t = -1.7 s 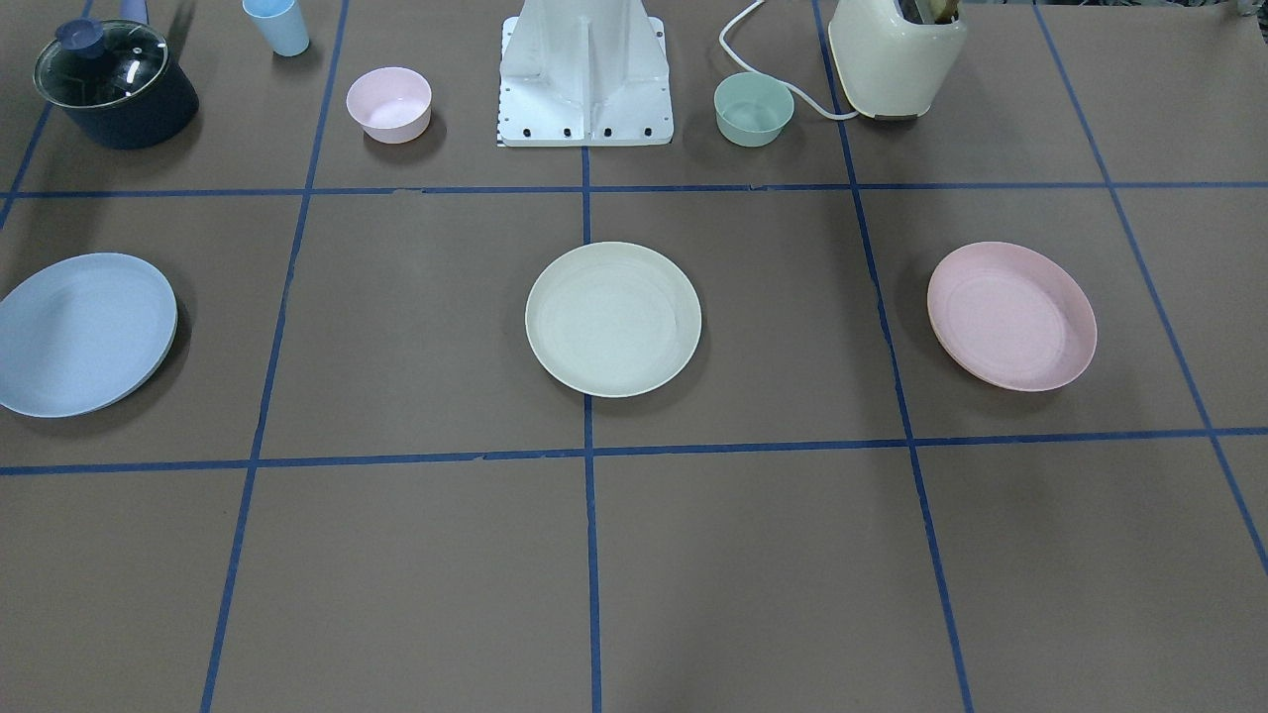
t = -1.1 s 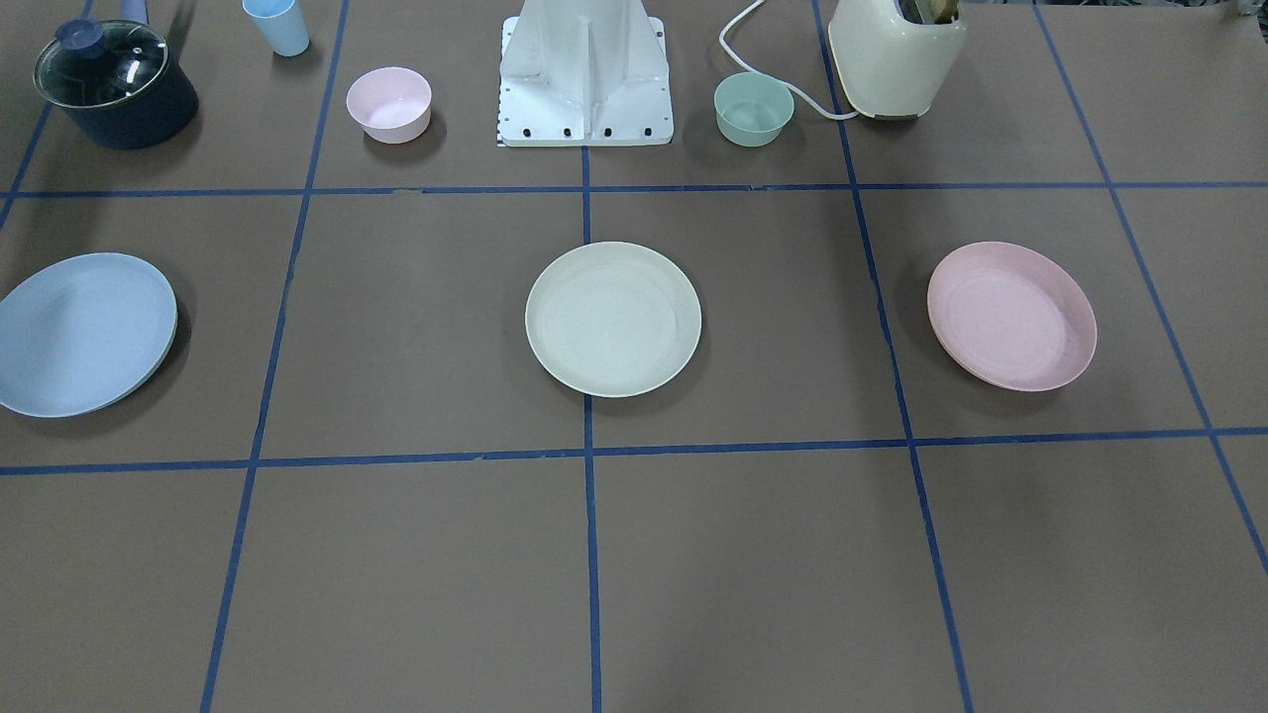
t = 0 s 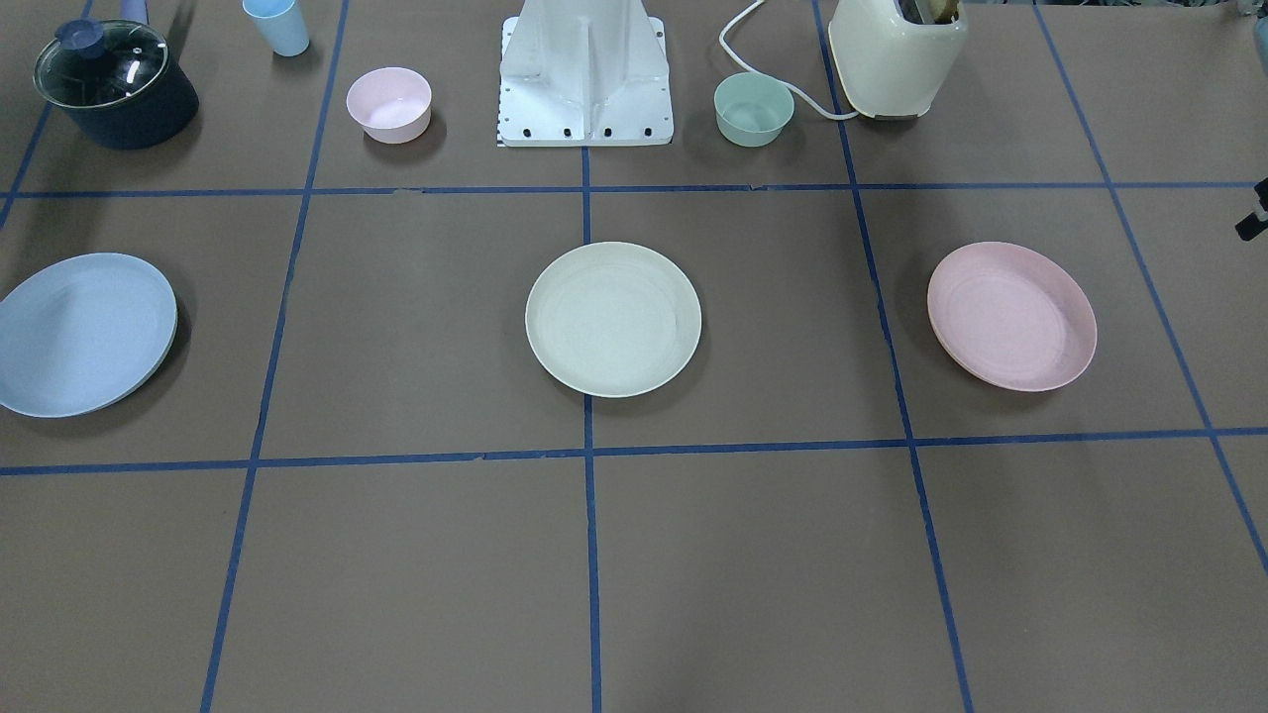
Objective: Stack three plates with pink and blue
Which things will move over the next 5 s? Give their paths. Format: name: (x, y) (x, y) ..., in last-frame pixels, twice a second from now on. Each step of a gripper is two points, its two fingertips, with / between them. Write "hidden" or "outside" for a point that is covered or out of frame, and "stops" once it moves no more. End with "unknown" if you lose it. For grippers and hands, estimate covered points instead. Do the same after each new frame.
pink plate: (1012, 315) (1012, 315) (1012, 315) (1006, 299) (1000, 283) (986, 274) (937, 298) (885, 315) (829, 324) (770, 330) (702, 326)
robot's left gripper: outside/(1242, 236) (1219, 290)/(1163, 286) (1120, 308)/(1071, 307) (1088, 306)/(1055, 305) (1071, 298)/(1069, 298) (1077, 267)/(1075, 267) (1047, 287)/(1045, 287) (951, 301)/(949, 301) (904, 309)/(902, 309) (846, 317)/(844, 317) (785, 308)/(783, 309)
robot's right gripper: outside outside outside outside outside outside outside outside (5, 332)/outside outside outside

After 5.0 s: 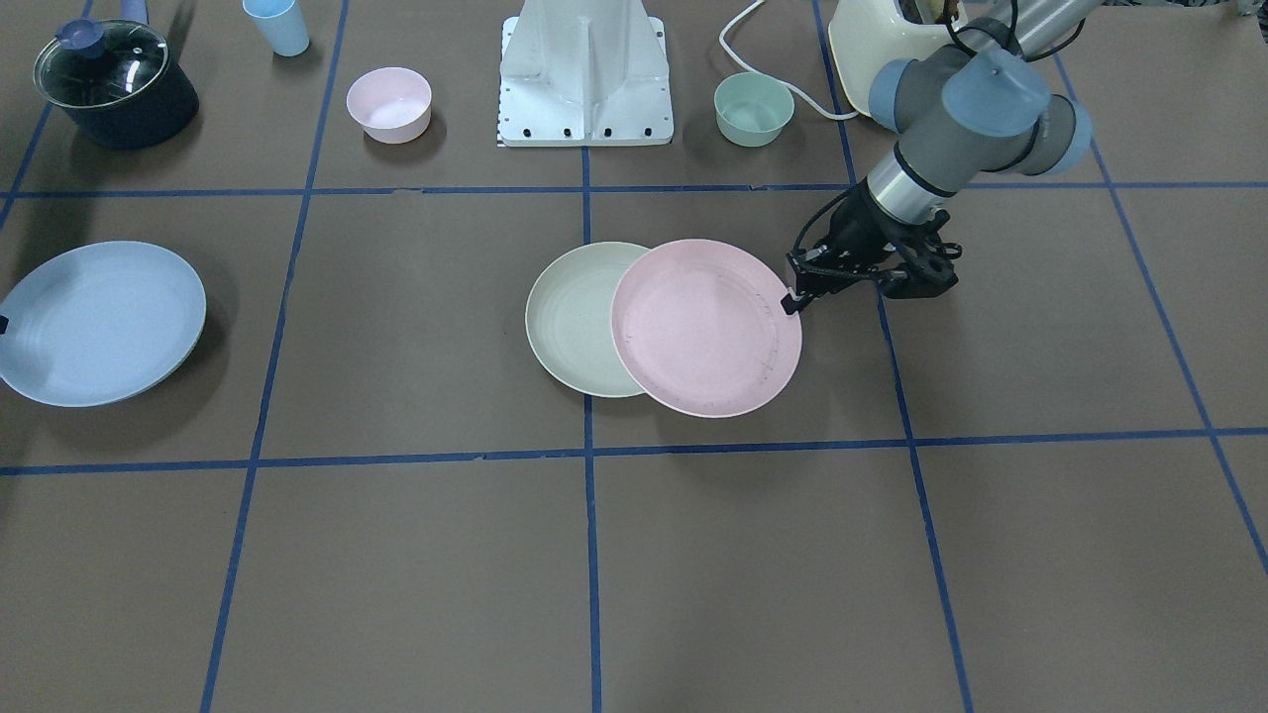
pink plate: (705, 327) (664, 322) (623, 318) (612, 317) stops
blue plate: (99, 323) (101, 322) (103, 321) (207, 344) (335, 361) (432, 345) (529, 328) (607, 315) stops
robot's left gripper: (792, 310)/(790, 310) (716, 294)/(714, 294) (706, 295)/(690, 295) (784, 274)/(726, 271) (864, 281)/(798, 276) (1029, 305)/(952, 296) (1100, 313)/(1019, 304) (1104, 314)/(1023, 305) (1105, 314)/(1024, 306) (1105, 314)/(1024, 306) (1179, 329)/(1092, 318)
robot's right gripper: outside outside outside (58, 349)/(56, 350) (260, 370)/(257, 371) (415, 354)/(412, 355) (496, 325)/(493, 325) (520, 305)/(517, 306) (532, 301)/(529, 301) (534, 304)/(510, 307) (442, 332)/(369, 334)

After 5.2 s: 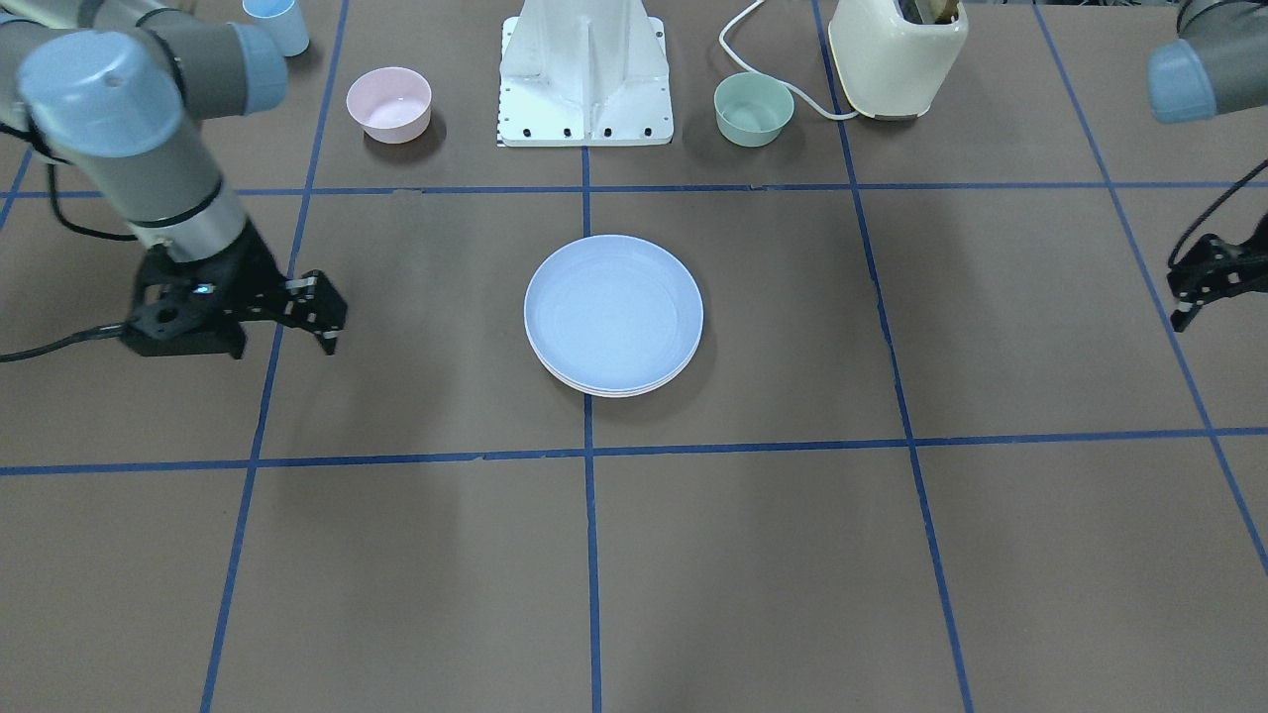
robot's left gripper: outside/(1176, 327) outside outside outside outside outside outside outside outside stops
robot's right gripper: (334, 347)/(250, 351) (66, 339)/outside outside outside outside outside outside stops

